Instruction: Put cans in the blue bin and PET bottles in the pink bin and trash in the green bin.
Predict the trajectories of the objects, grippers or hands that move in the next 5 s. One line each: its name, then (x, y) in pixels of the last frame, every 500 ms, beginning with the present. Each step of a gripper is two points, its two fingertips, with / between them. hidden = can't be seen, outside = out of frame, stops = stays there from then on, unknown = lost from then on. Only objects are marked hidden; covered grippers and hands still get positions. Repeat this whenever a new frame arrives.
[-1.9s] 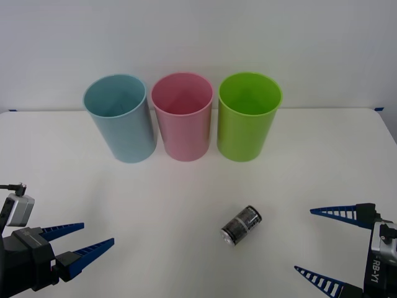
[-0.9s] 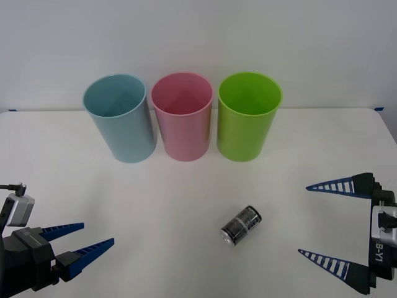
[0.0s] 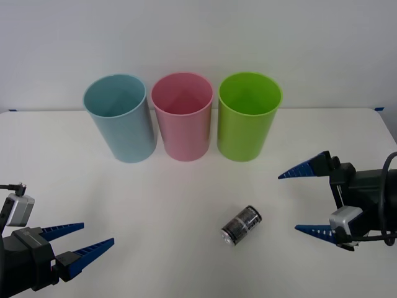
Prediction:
black drink can: (241, 225) (241, 225) (241, 225) (241, 225) (241, 225) (241, 225) (240, 222) (238, 219) (246, 217) (261, 216) (263, 176)
robot's right gripper: (298, 226)/(284, 178) (289, 230)/(268, 190) (271, 233)/(249, 196) (266, 240)/(243, 205) (252, 242)/(230, 209) (246, 242)/(225, 209) (239, 233)/(225, 215) (233, 225)/(231, 222) (234, 217)/(233, 214) (252, 220)/(252, 217) (247, 181)/(248, 177)

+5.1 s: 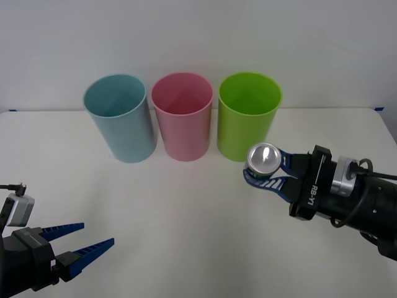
black drink can: (262, 163) (228, 95) (171, 37) (124, 33) (99, 43) (98, 60) (100, 71) (107, 83) hidden hidden hidden
robot's right gripper: (246, 165)/(247, 161) (228, 82)/(230, 78) (156, 29)/(159, 26) (109, 25)/(112, 23) (88, 39)/(90, 37) (87, 57)/(89, 55) (91, 69)/(93, 67) (91, 69)/(97, 63) (83, 76)/(105, 55) (81, 63)/(104, 43) (116, 31)/(141, 8)

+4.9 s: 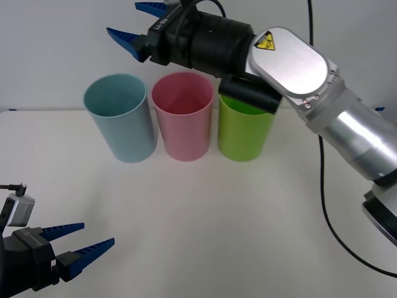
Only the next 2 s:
robot's right gripper: (108, 29)/(133, 7) (190, 73)/(210, 41) (251, 157)/(267, 118) (270, 207)/(286, 167) (289, 241)/(303, 198)

